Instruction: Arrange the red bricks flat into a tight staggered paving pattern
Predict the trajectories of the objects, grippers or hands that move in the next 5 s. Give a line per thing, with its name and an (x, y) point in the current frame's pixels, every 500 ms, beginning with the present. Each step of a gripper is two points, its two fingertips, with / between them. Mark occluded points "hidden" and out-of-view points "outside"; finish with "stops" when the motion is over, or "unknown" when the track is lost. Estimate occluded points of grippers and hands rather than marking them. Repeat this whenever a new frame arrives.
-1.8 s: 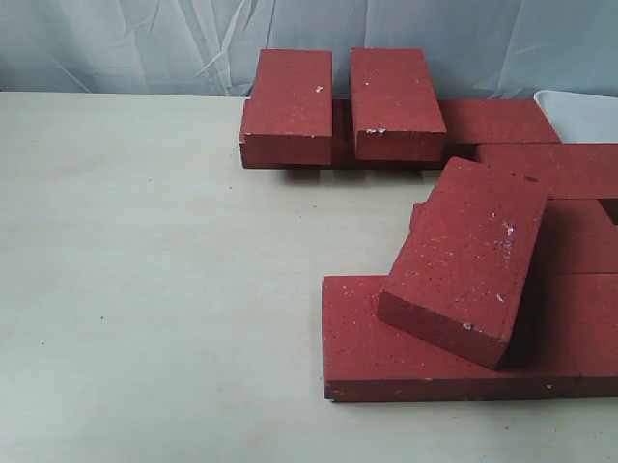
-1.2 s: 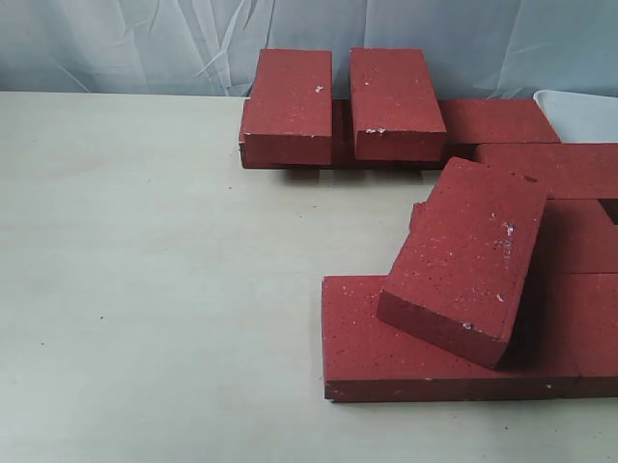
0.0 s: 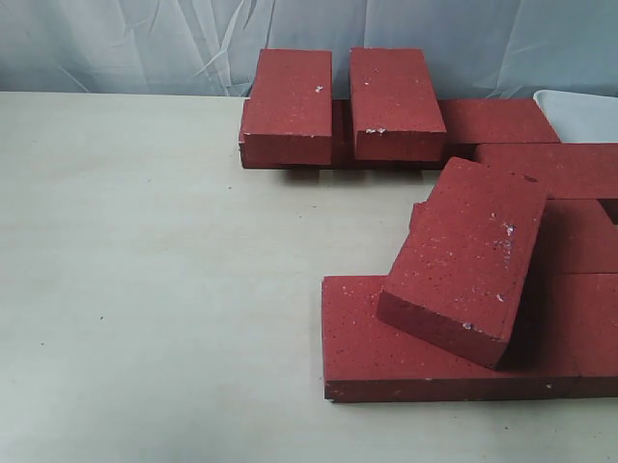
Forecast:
speckled red brick: (463, 262) (463, 262) (463, 262) (463, 262) (463, 262) (463, 262) (449, 263) (426, 265) (423, 265) (388, 275) (345, 287)
robot's left gripper: outside outside outside (24, 195)/(25, 195) (121, 190)/(121, 190) (134, 187)/(135, 187) (136, 184)/(136, 184) (150, 177)/(150, 177) stops
robot's right gripper: outside outside outside (611, 149)/(611, 149) (594, 174)/(594, 174) (564, 211)/(564, 211) (524, 247)/(524, 247) (514, 176)/(514, 176) (532, 187)/(532, 187) (507, 212)/(507, 212) (474, 245)/(474, 245)

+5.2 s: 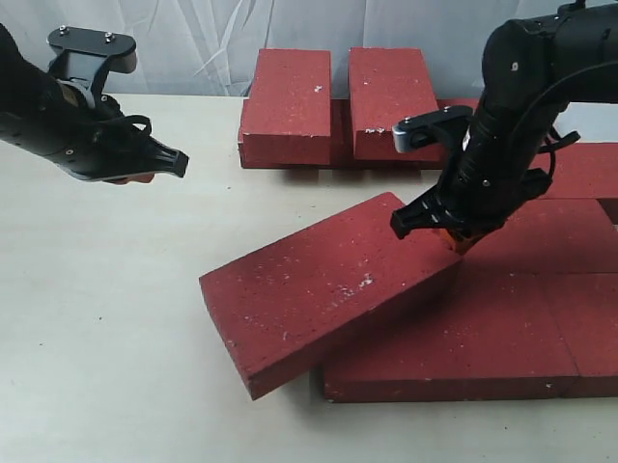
speckled red brick: (327, 291) (299, 295) (294, 299) (289, 302) (289, 302) (289, 302) (289, 302) (289, 302) (289, 302) (289, 302) (224, 323)
robot's left gripper: (151, 174)/(151, 174) (149, 174)/(149, 174) (83, 161)/(83, 161) (39, 185)/(39, 184) (41, 267)/(41, 267) (37, 326)/(38, 326) (36, 341)/(36, 341) (36, 336)/(37, 335) (33, 321)/(33, 321) outside (12, 334)/(13, 334)
robot's right gripper: (448, 255)/(448, 255) (418, 263)/(418, 263) (434, 250)/(434, 250) (445, 222)/(445, 222) (463, 218)/(463, 218) (468, 219)/(468, 219) (458, 253)/(458, 253) (426, 260)/(426, 260) (452, 248)/(452, 248) (439, 257)/(439, 257) (370, 277)/(370, 277)

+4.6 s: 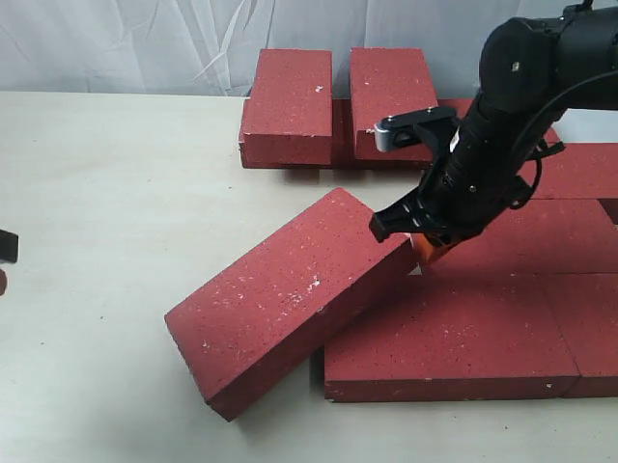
speckled red brick: (289, 302) (207, 328) (155, 343) (155, 343) (155, 343) (155, 343) (155, 343) (155, 343) (158, 326) (163, 311) (163, 311)
robot's left gripper: outside (14, 333)/(14, 333) (16, 325)/(16, 325) outside/(0, 310) outside outside outside outside (32, 324)/(32, 324) (36, 296)/(36, 296) (5, 313)/(6, 313)
robot's right gripper: (422, 260)/(422, 260) (354, 286)/(354, 286) (262, 328)/(262, 328) (272, 296)/(272, 296) (271, 280)/(271, 280) (260, 296)/(260, 296) (209, 382)/(209, 382) (200, 417)/(200, 417) (183, 379)/(183, 379) (178, 370)/(178, 370) (189, 393)/(189, 393)

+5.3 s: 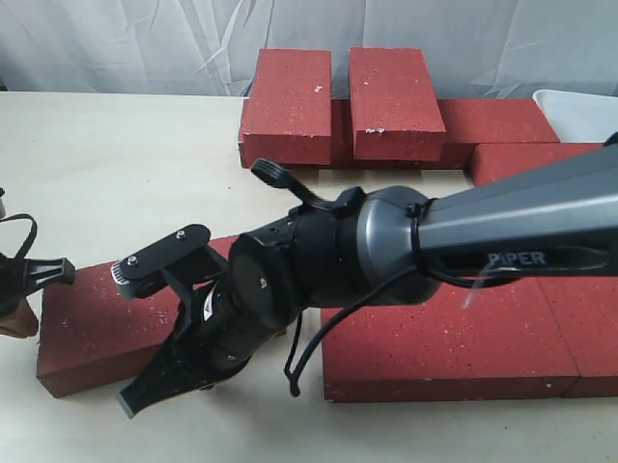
speckled red brick: (163, 311) (170, 298) (176, 288) (175, 283) (175, 280) (175, 280) (177, 278) (185, 270) (189, 266) (195, 265) (206, 262)
robot's left gripper: (32, 330)/(32, 330) (57, 305)/(58, 305) (54, 304)/(54, 304) (36, 316)/(37, 316) (40, 307)/(40, 307) (44, 304)/(45, 304) (59, 298)/(60, 298) (73, 262)/(74, 262) (67, 247)/(67, 247) (61, 268)/(62, 268) (106, 276)/(106, 275)
robot's right gripper: (181, 377)/(181, 377) (169, 348)/(169, 348) (166, 342)/(166, 342) (189, 325)/(189, 325) (197, 341)/(197, 341) (190, 329)/(190, 329) (264, 257)/(264, 257) (317, 222)/(317, 222) (329, 225)/(329, 225) (316, 222)/(316, 222) (318, 244)/(318, 244)

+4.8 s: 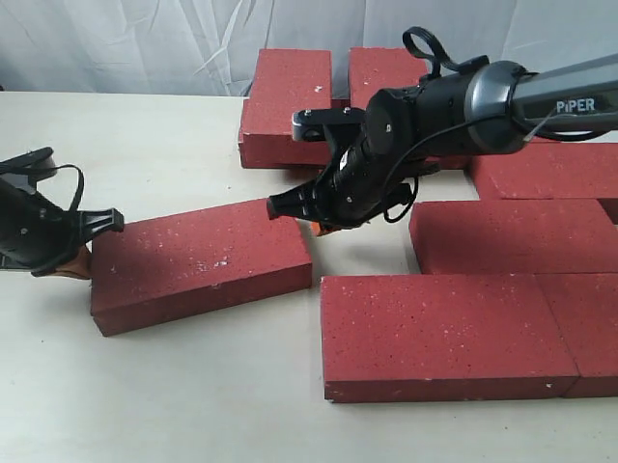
speckled red brick: (201, 264) (213, 258) (226, 251) (232, 249) (233, 249) (234, 249) (234, 249) (234, 249) (234, 249) (236, 249) (243, 249)
robot's left gripper: (95, 272)/(95, 272) (125, 264)/(125, 263) (138, 251)/(138, 251) (146, 249)/(147, 248) (146, 250)/(146, 250) (143, 250)/(143, 250) (138, 251)/(139, 250) (119, 256)/(119, 255) (115, 258)/(115, 258) (135, 256)/(135, 256) (153, 253)/(154, 253)
robot's right gripper: (315, 230)/(315, 230) (321, 250)/(321, 250) (328, 258)/(328, 258) (345, 255)/(345, 255) (373, 213)/(373, 213) (380, 194)/(380, 194) (368, 171)/(368, 171) (368, 172)/(368, 172) (364, 163)/(364, 163) (364, 163)/(364, 163) (362, 158)/(362, 158)

